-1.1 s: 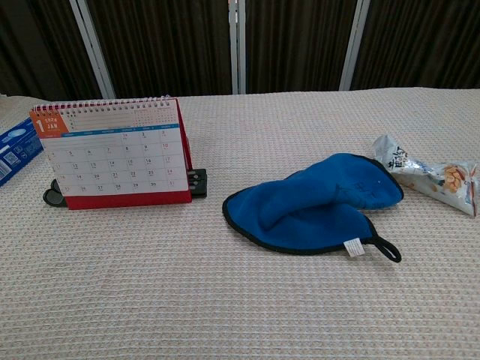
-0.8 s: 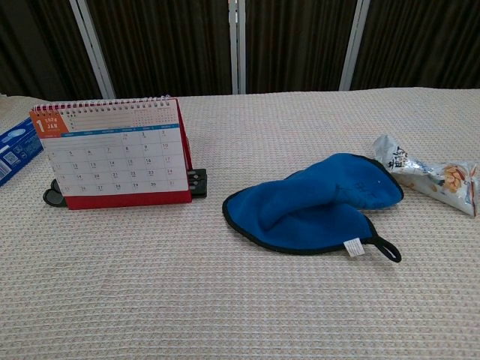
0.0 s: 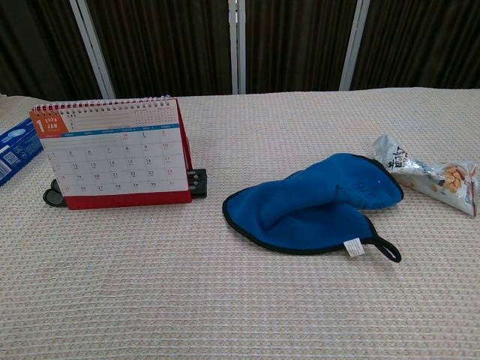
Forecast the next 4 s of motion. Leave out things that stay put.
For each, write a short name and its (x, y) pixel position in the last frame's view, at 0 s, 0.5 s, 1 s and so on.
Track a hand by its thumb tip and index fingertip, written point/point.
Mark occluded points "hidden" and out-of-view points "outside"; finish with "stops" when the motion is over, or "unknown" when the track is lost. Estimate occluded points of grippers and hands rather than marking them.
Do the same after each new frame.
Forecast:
January calendar page: (114, 148) (114, 148) (114, 148) (114, 148) (112, 131) (106, 99) (91, 48) (114, 75) (116, 106)
left robot hand: outside (16, 215)/(39, 162) (39, 236)/(58, 187) (45, 235)/(60, 189) (66, 217)/(83, 173) (90, 184)/(108, 136) (77, 122)/(90, 44) (67, 161)/(94, 81) (65, 166)/(92, 89)

